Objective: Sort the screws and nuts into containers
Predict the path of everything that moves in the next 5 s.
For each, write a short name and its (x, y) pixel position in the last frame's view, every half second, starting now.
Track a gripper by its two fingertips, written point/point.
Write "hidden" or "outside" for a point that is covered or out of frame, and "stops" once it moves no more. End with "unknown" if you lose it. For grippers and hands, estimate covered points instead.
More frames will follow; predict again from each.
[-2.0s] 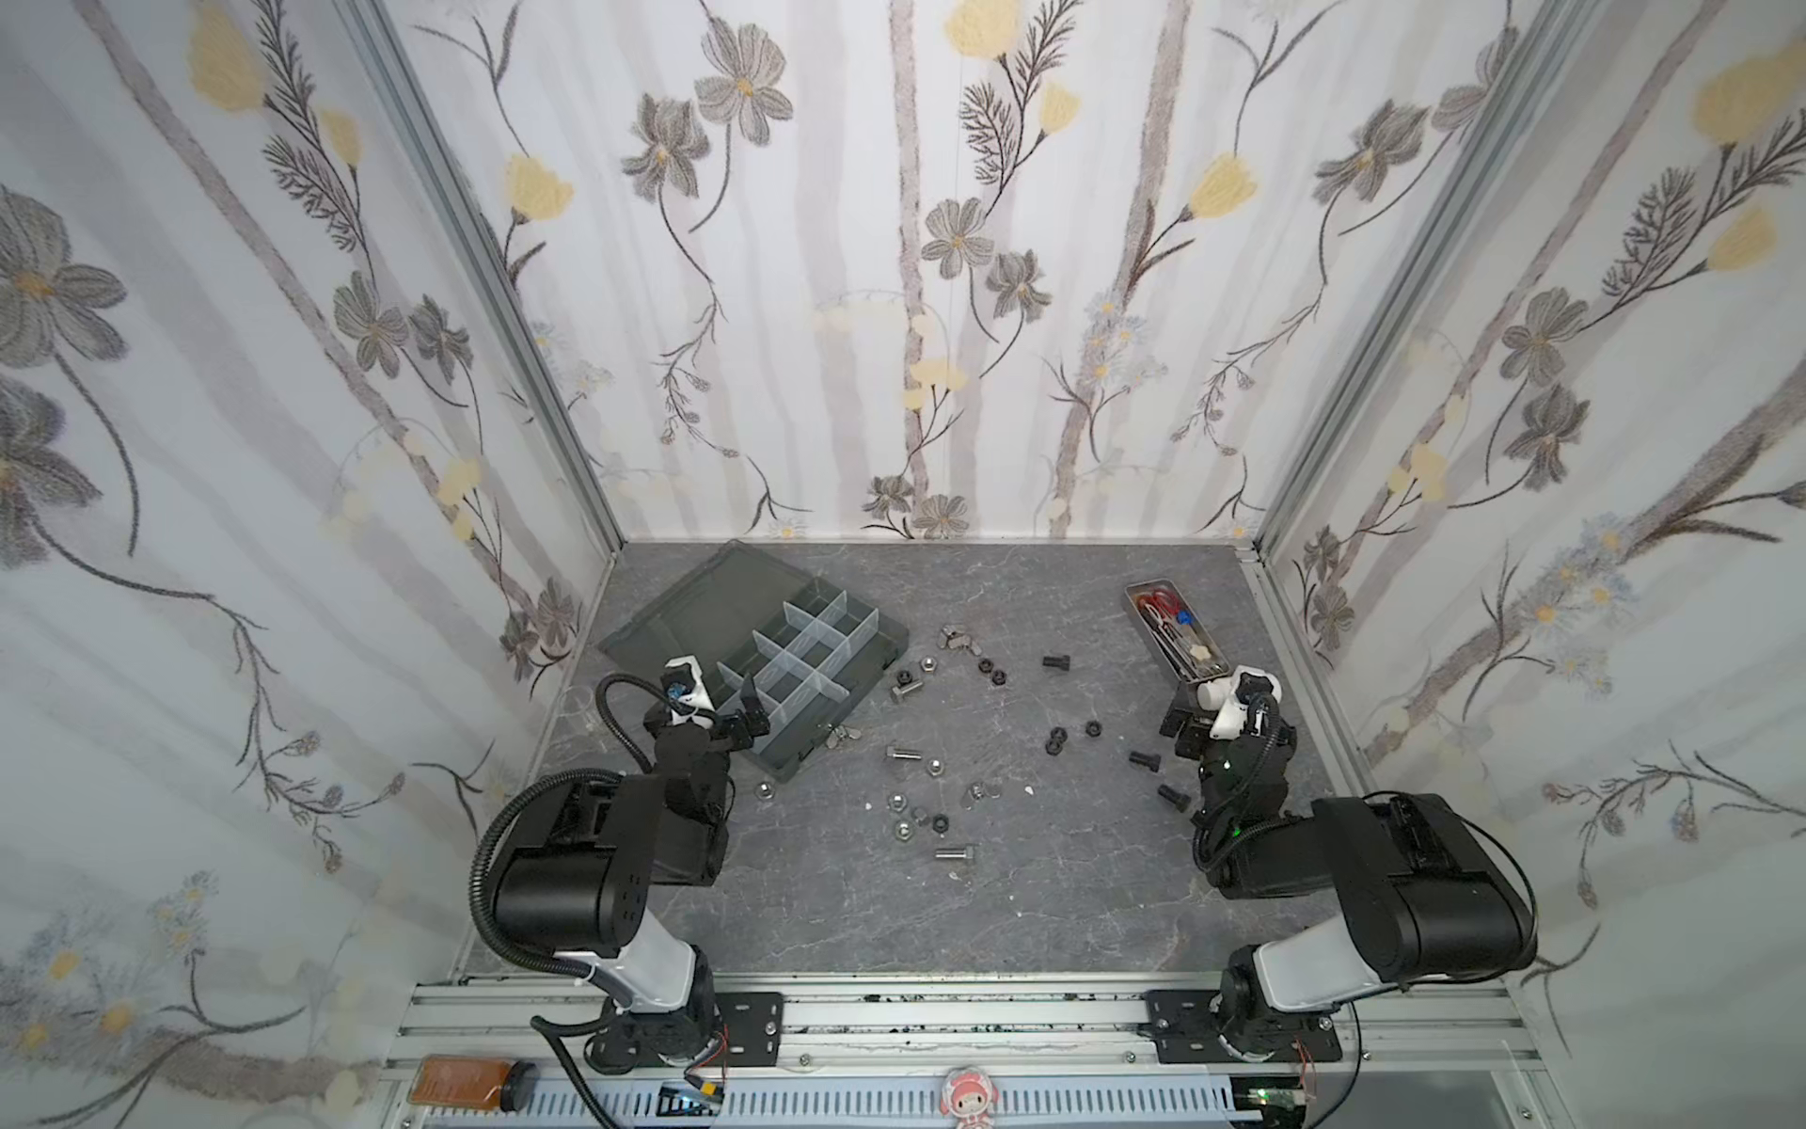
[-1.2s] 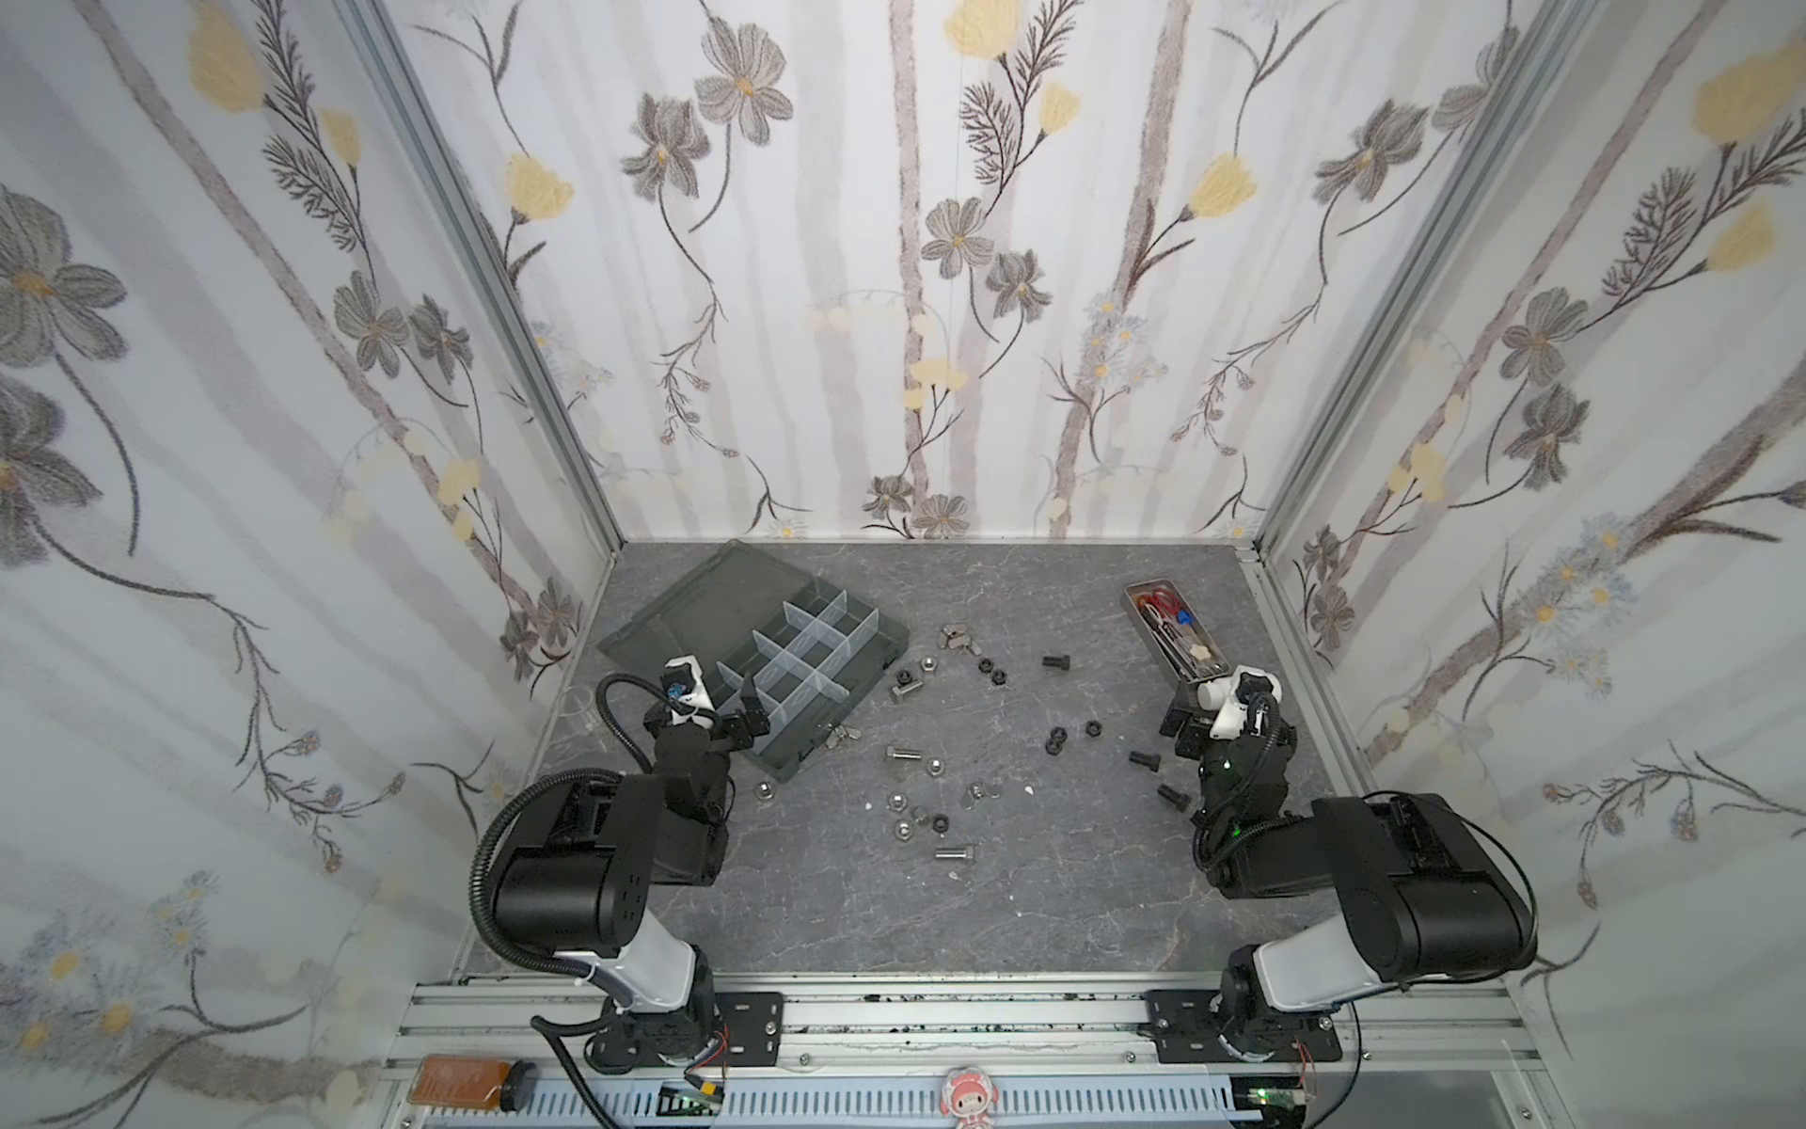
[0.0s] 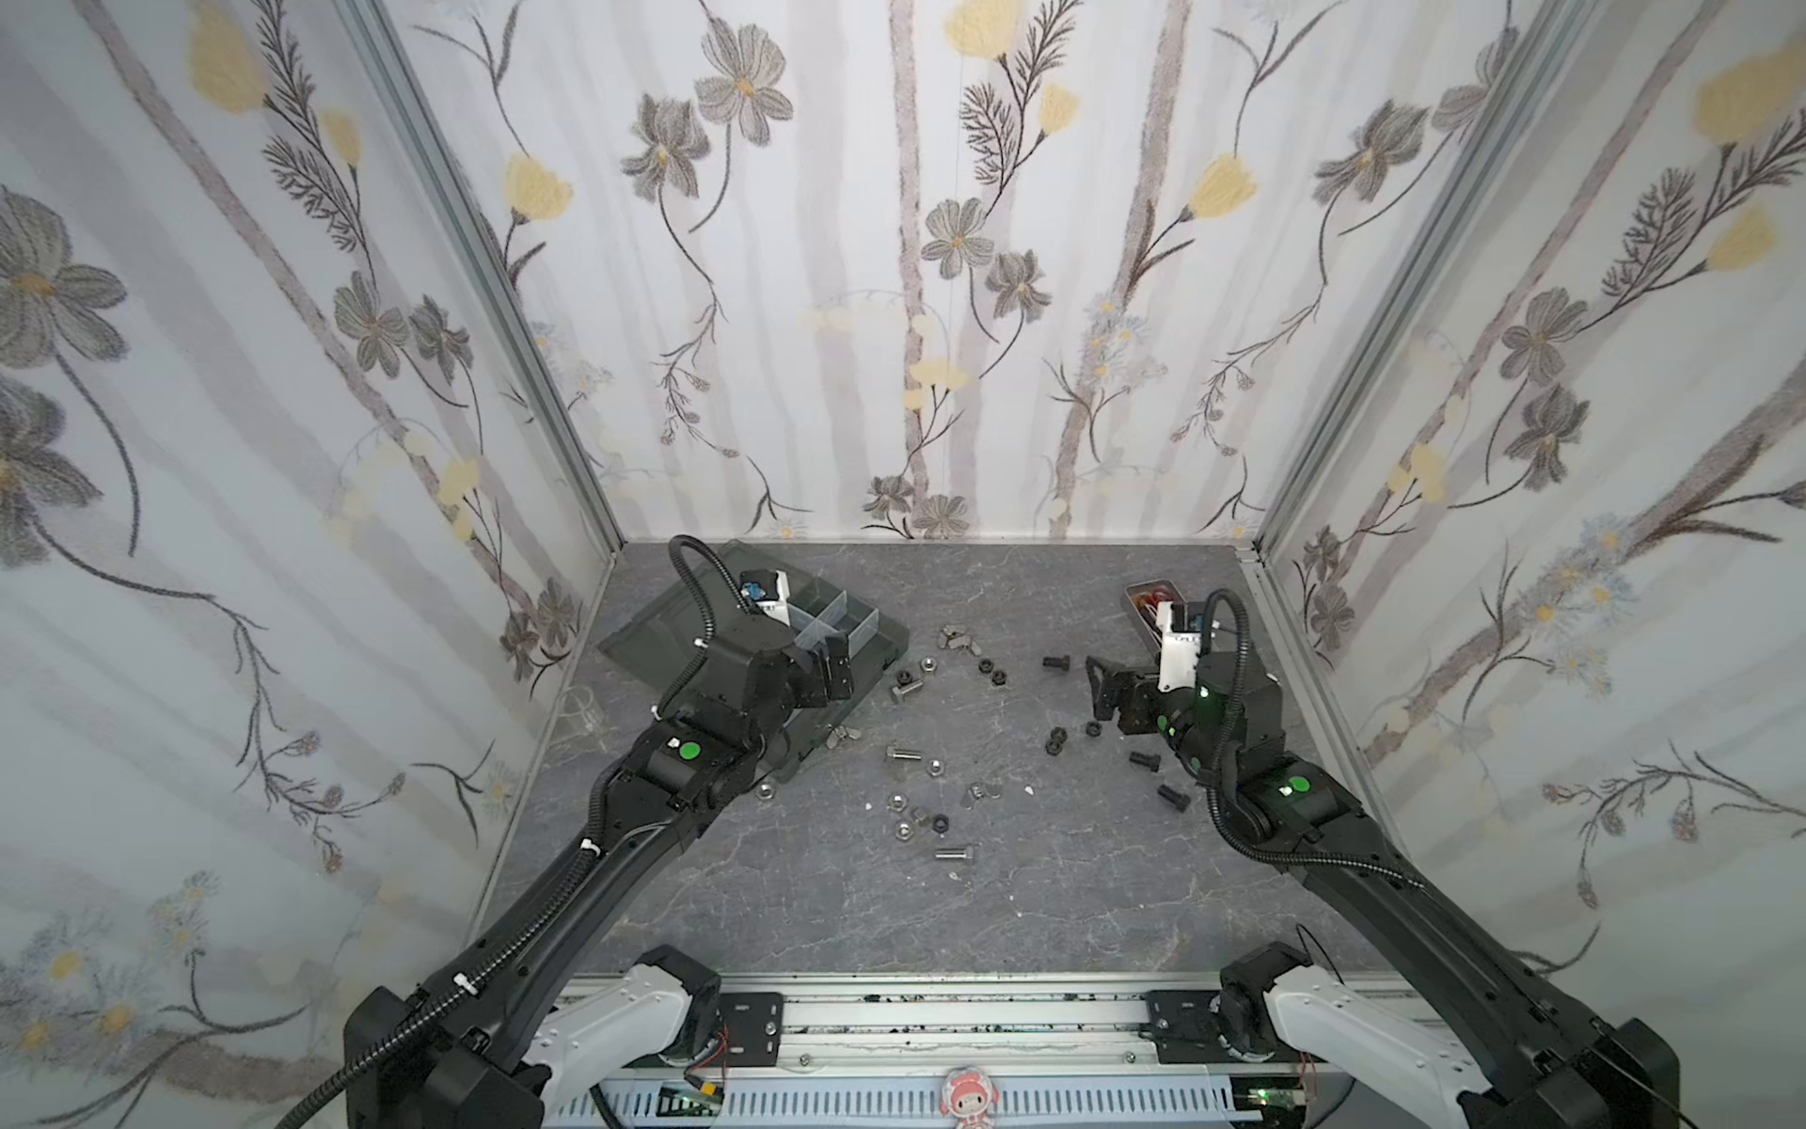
left gripper: (824, 638)/(849, 683) (884, 663)/(899, 703) (909, 656)/(913, 691) (917, 655)/(917, 689) (917, 655)/(917, 689) (917, 655)/(914, 689) (909, 655)/(914, 689) (892, 659)/(902, 691) (852, 674)/(865, 705) (815, 697)/(829, 728) (802, 702)/(817, 736)
right gripper: (1089, 660)/(1101, 708) (1064, 663)/(1068, 706) (1032, 636)/(1032, 676) (1026, 634)/(1026, 670) (1033, 641)/(1033, 675) (1036, 649)/(1036, 675) (1036, 658)/(1036, 672) (1036, 656)/(1036, 670) (1011, 651)/(1013, 665) (946, 634)/(949, 648) (889, 620)/(891, 633)

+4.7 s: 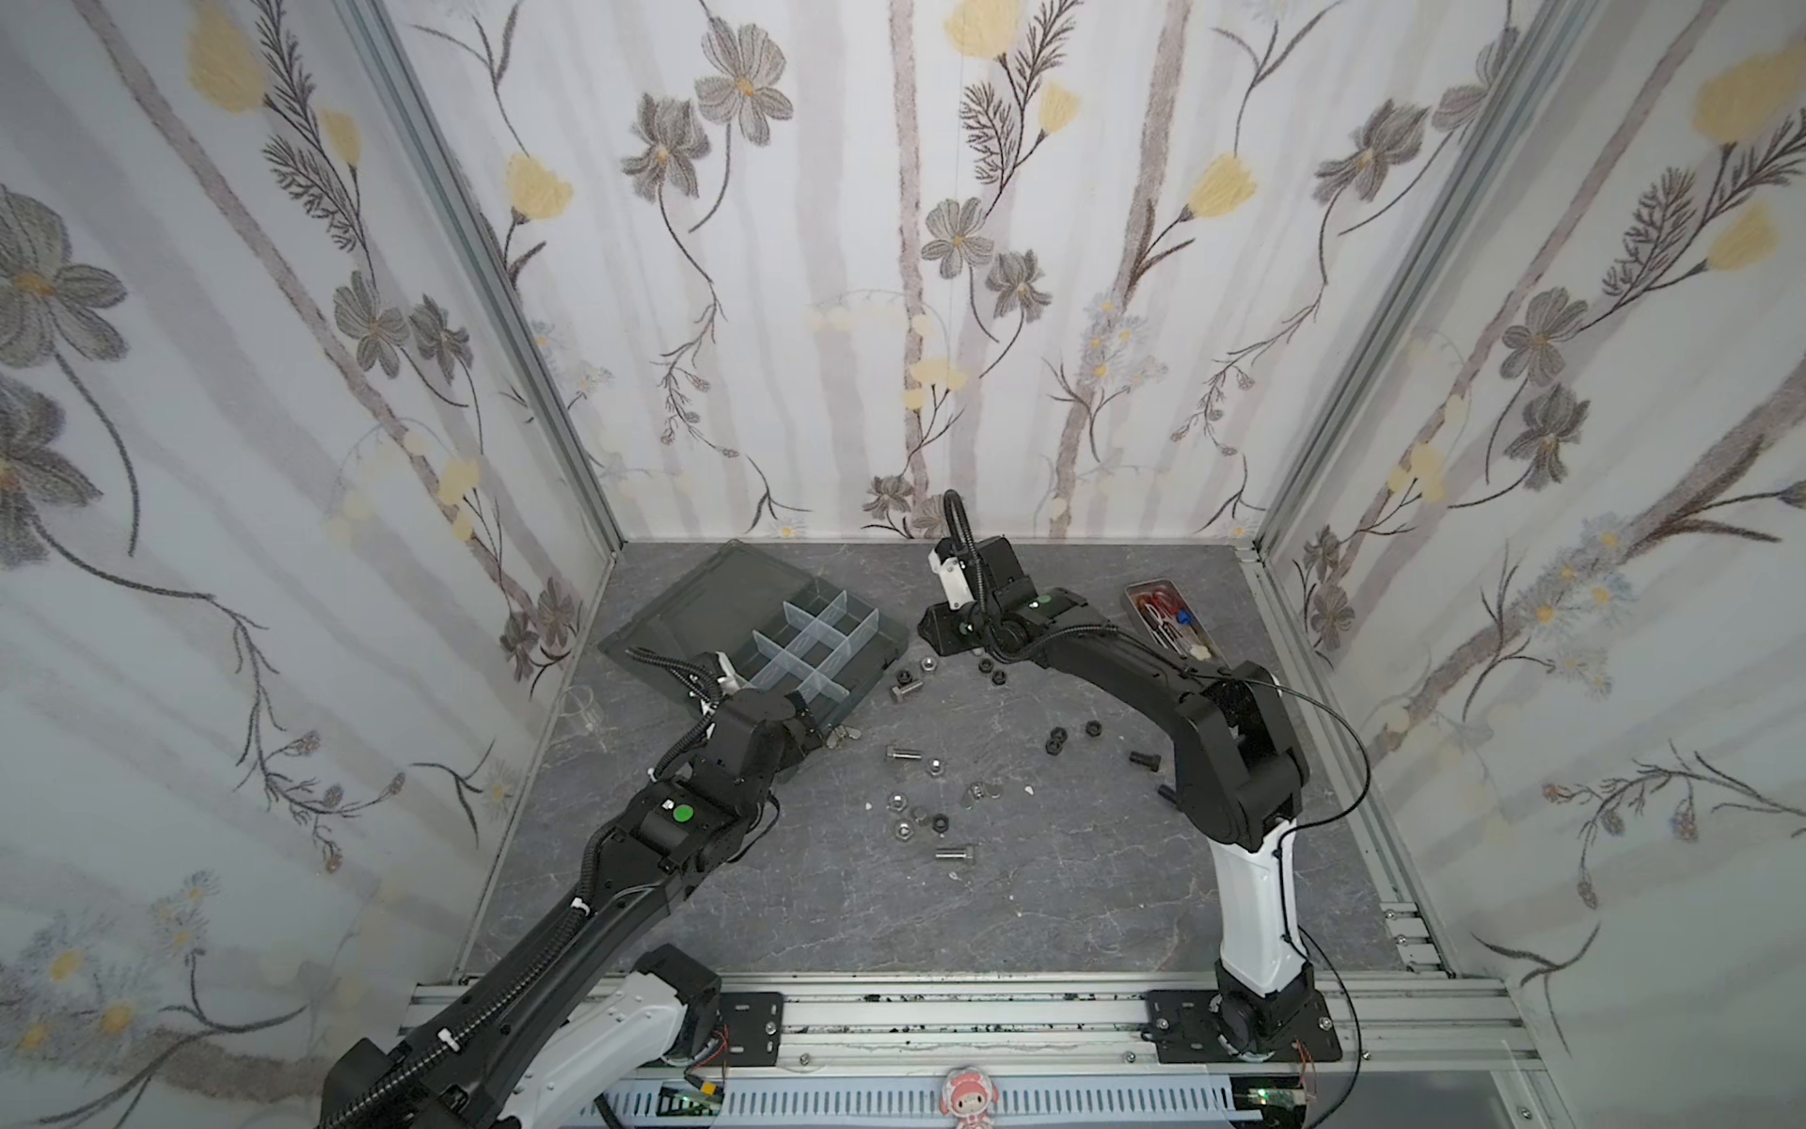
left gripper: (804, 706)/(818, 737) (801, 701)/(817, 735) (798, 697)/(815, 734) (793, 697)/(813, 737) (795, 697)/(813, 737) (821, 712)/(833, 753) (865, 730)/(867, 774) (896, 738)/(892, 779) (925, 743)/(919, 779) (942, 745)/(935, 777) (942, 749)/(934, 776)
right gripper: (920, 627)/(923, 641) (873, 617)/(876, 630) (835, 609)/(838, 620) (833, 604)/(835, 616) (832, 599)/(837, 617) (880, 573)/(893, 600) (955, 586)/(974, 619) (1009, 633)/(1027, 671) (1036, 669)/(1051, 710) stops

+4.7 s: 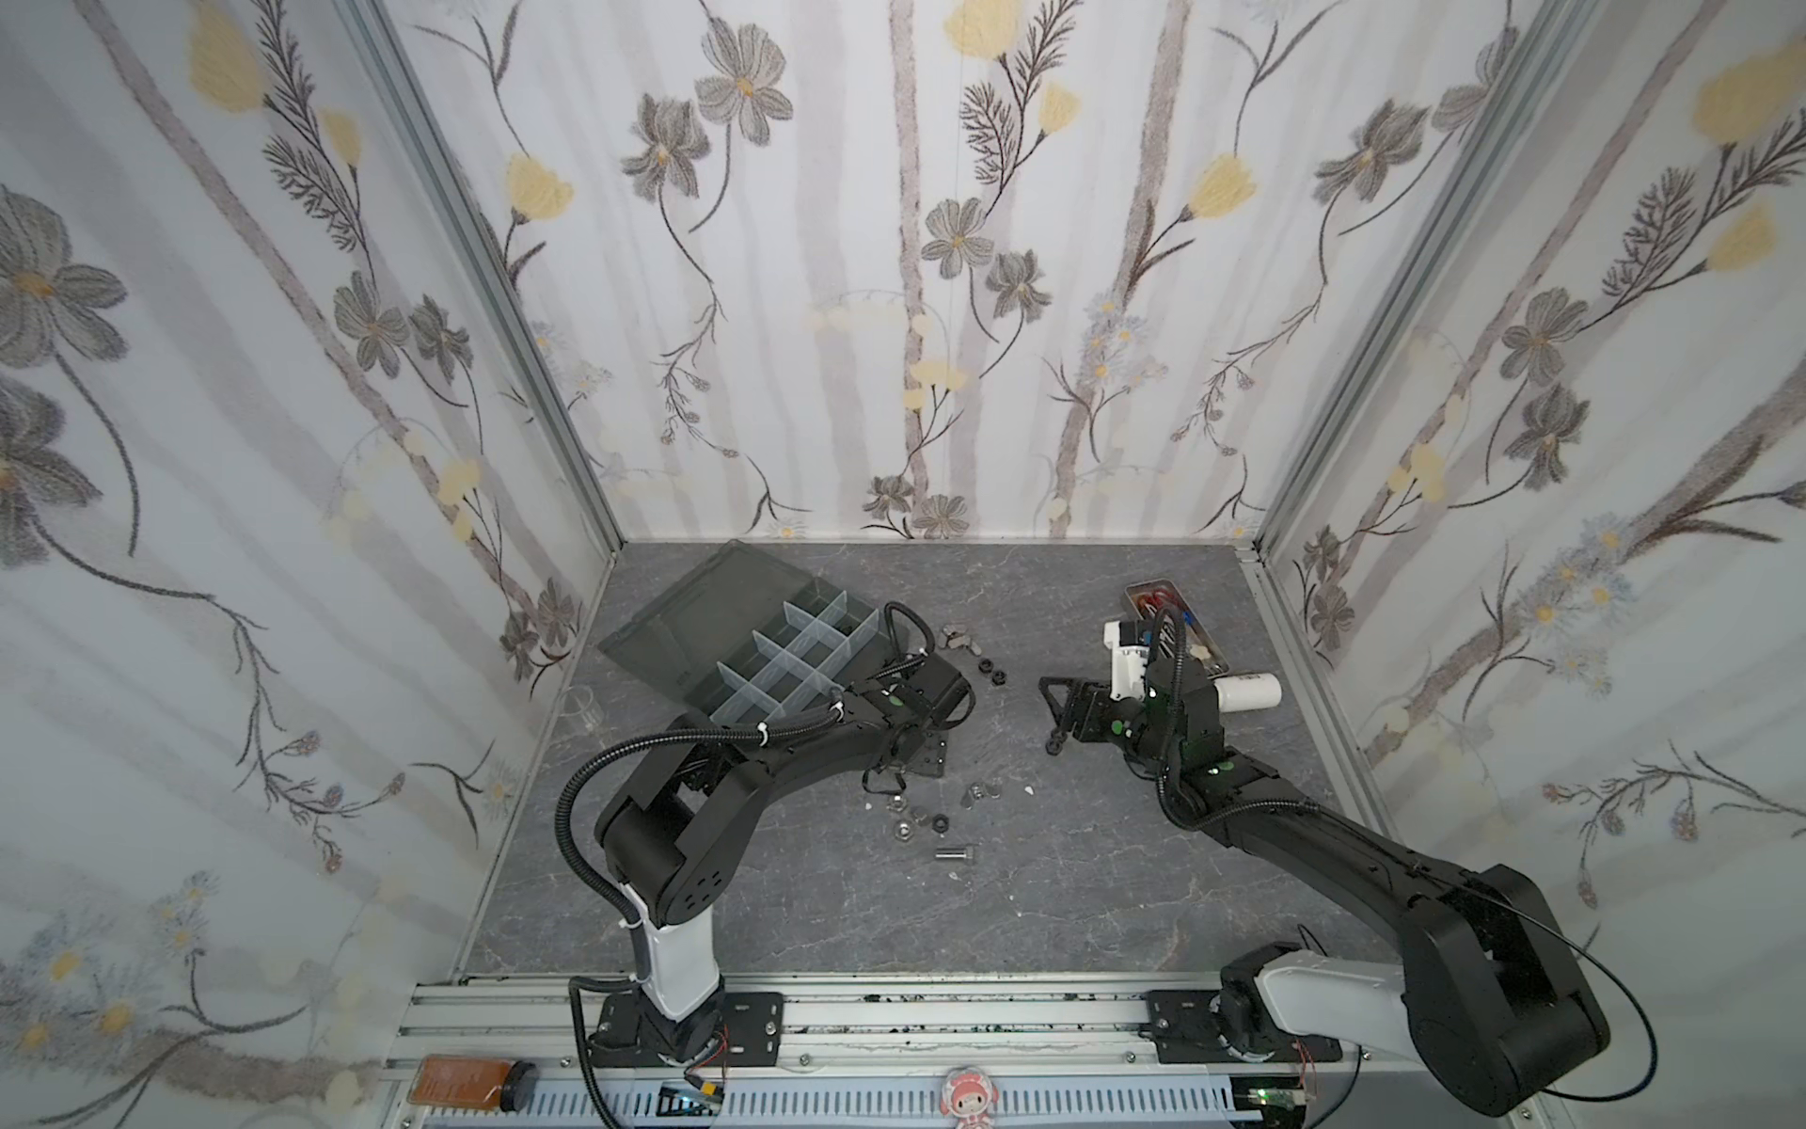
left gripper: (945, 745)/(937, 776) (940, 752)/(932, 776) (934, 758)/(927, 776) (928, 765)/(923, 776) (926, 725)/(923, 737) (895, 644)/(889, 655) (869, 607)/(861, 615) (863, 607)/(855, 615) (863, 601)/(855, 610) (858, 590)/(849, 598) (858, 586)/(849, 594)
right gripper: (1041, 680)/(1055, 723) (1039, 680)/(1054, 723) (1037, 680)/(1053, 723) (1036, 680)/(1053, 723) (1036, 677)/(1053, 720) (1027, 694)/(1044, 737) (1016, 708)/(1036, 748) (1010, 711)/(1030, 751) (999, 720)/(1021, 759) (1021, 708)/(1038, 745) (1028, 682)/(1045, 713)

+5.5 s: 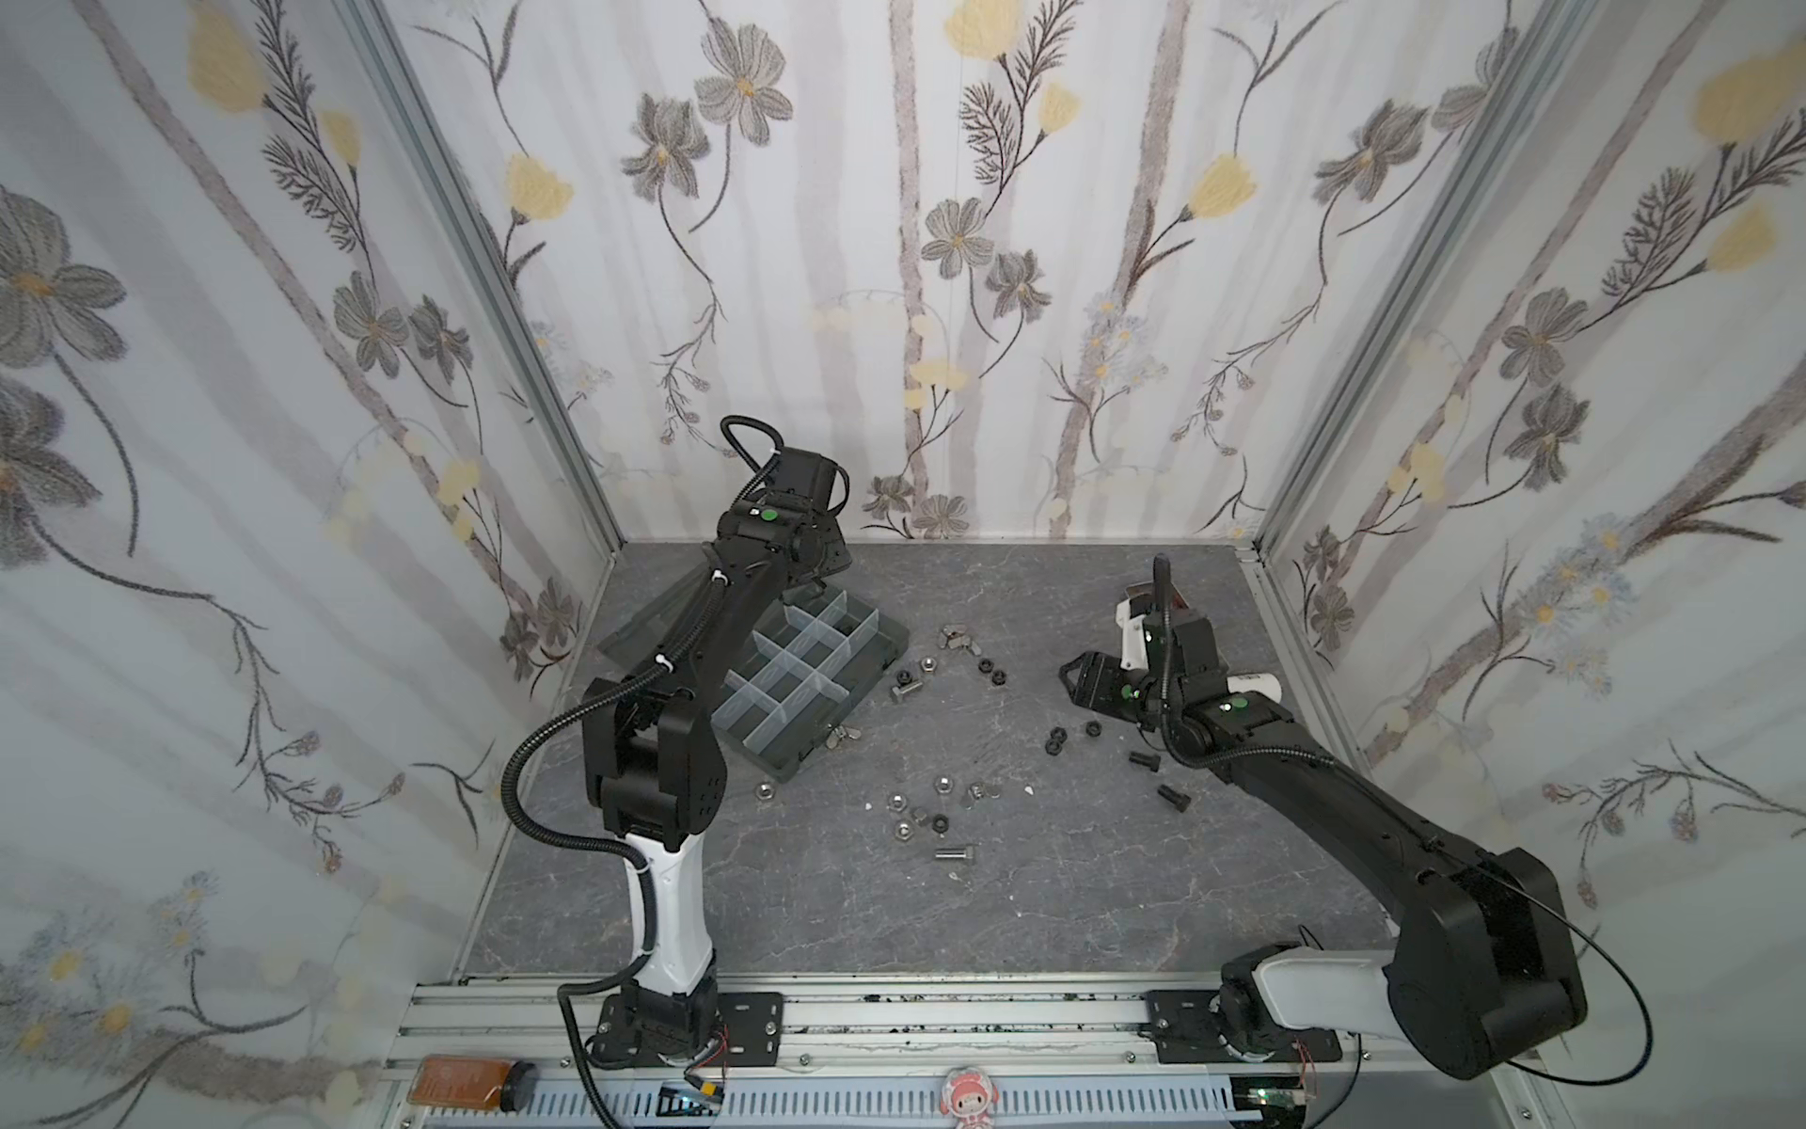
left gripper: (838, 567)/(830, 576) (835, 576)/(827, 584) (883, 673)/(876, 683) (908, 745)/(902, 756) (922, 741)/(917, 759) (943, 681)/(938, 718) (923, 647)/(927, 687) (910, 621)/(920, 663) (909, 611)/(920, 653) (896, 607)/(909, 649) (849, 626)/(866, 665)
right gripper: (1061, 669)/(1072, 692) (1078, 644)/(1084, 663) (1074, 674)/(1082, 692) (1084, 706)/(1092, 723) (1114, 711)/(1118, 729) (1133, 724)/(1131, 744) (1127, 732)/(1122, 753) (1122, 737)/(1116, 758) (1120, 738)/(1116, 755) (1100, 706)/(1097, 720) (993, 620)/(993, 633)

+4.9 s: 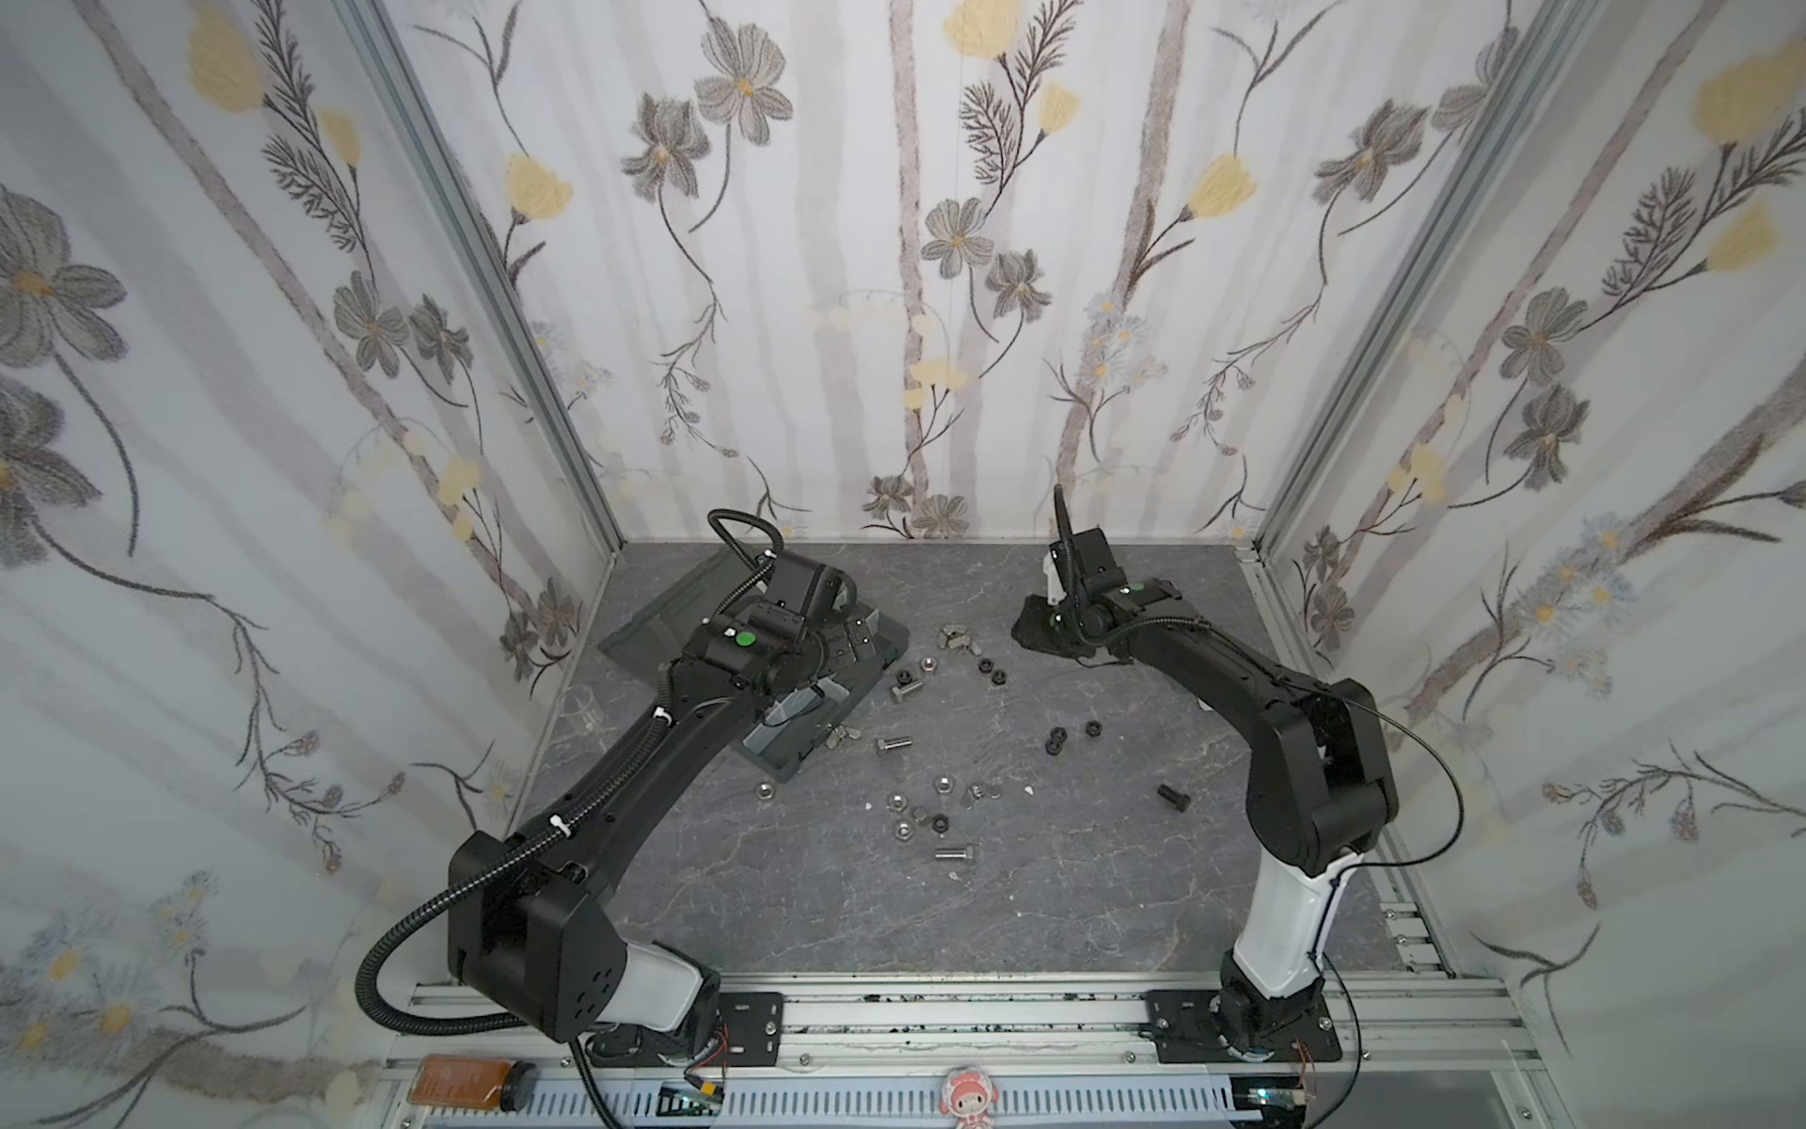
left gripper: (855, 615)/(872, 655) (827, 667)/(844, 707) (811, 689)/(828, 728) (807, 695)/(824, 735) (837, 669)/(851, 710) (866, 643)/(878, 685) (888, 671)/(897, 715) (905, 719)/(910, 764) (911, 744)/(914, 790) stops
right gripper: (1016, 624)/(1016, 638) (901, 603)/(903, 614) (854, 601)/(856, 614) (843, 604)/(846, 618) (912, 601)/(914, 618) (980, 599)/(983, 618) (1073, 675)/(1071, 696) (1140, 769)/(1134, 792) (1154, 799)/(1151, 823) (1147, 790)/(1142, 813) (1143, 783)/(1138, 803)

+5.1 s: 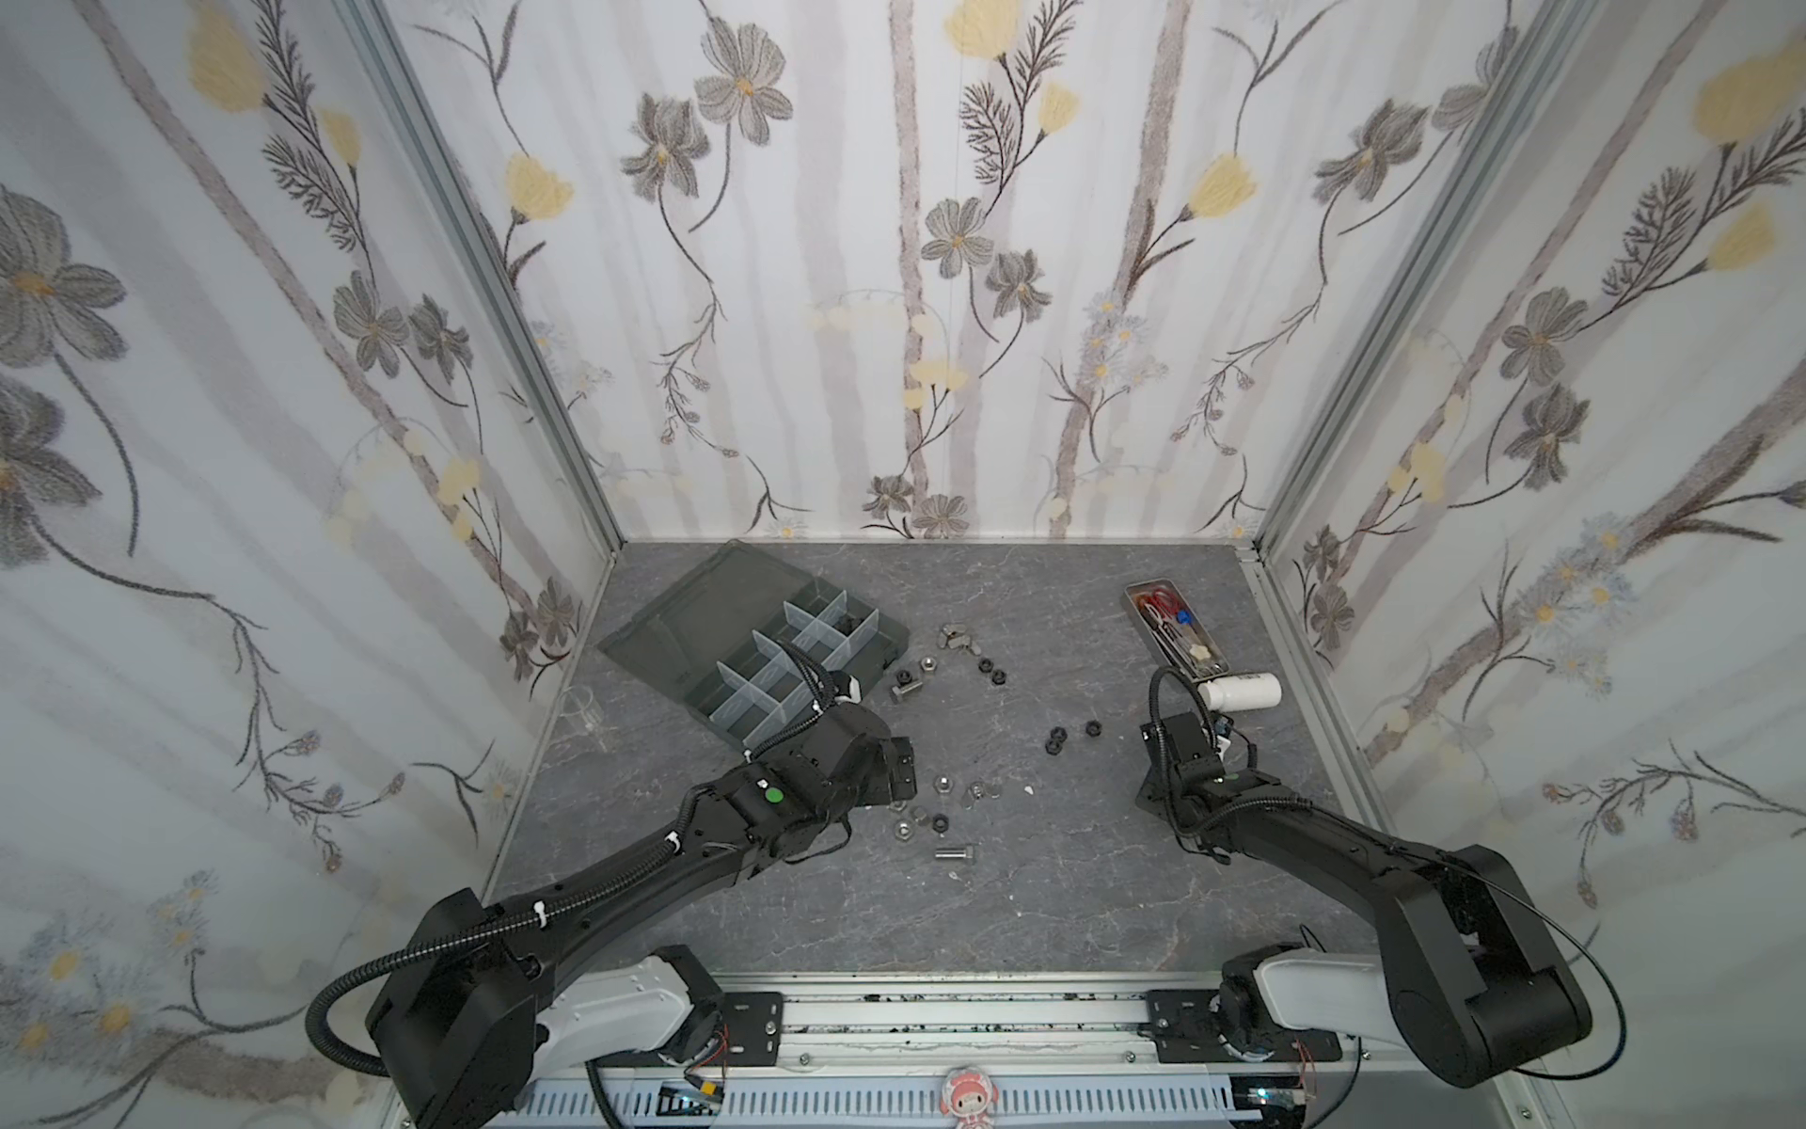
left gripper: (909, 748)/(911, 793) (909, 748)/(911, 793) (904, 743)/(907, 788) (875, 731)/(880, 776) (847, 735)/(854, 780) stops
right gripper: (1143, 782)/(1137, 802) (1143, 785)/(1137, 796) (1138, 775)/(1135, 787) (1112, 737)/(1109, 748) (1010, 670)/(1010, 681) (920, 625)/(923, 636) (861, 614)/(864, 625) (847, 607)/(851, 620) (832, 600)/(838, 614) (839, 577)/(853, 603) (887, 575)/(906, 610)

